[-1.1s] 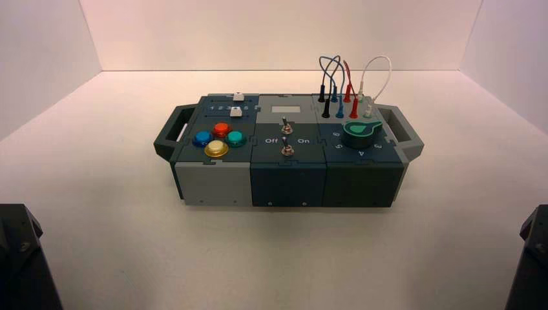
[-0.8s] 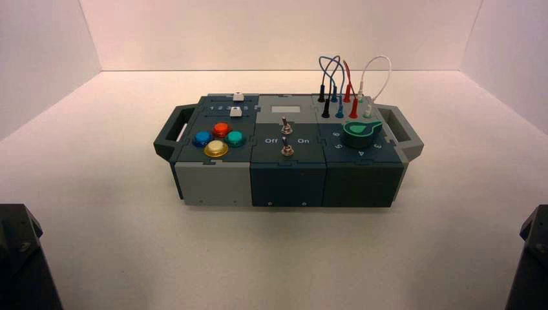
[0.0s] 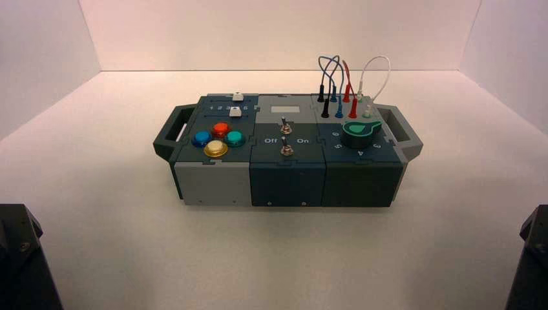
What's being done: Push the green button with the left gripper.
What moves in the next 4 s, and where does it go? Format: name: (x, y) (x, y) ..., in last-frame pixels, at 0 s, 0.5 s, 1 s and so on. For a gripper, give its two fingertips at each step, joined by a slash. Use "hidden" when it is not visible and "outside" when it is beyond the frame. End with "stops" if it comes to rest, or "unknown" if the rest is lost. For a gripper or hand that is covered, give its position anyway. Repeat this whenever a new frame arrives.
robot's left gripper: outside outside (193, 45)/(193, 45) (220, 82)/(220, 83) (234, 109)/(234, 109) (234, 129)/(234, 129) (234, 138)/(234, 138) (234, 137)/(234, 138) (237, 105)/(237, 105)
robot's right gripper: outside outside outside (390, 0)/(390, 0) (388, 6)/(388, 6) (387, 7)/(387, 7) (387, 5)/(387, 5) (389, 1)/(389, 1) outside

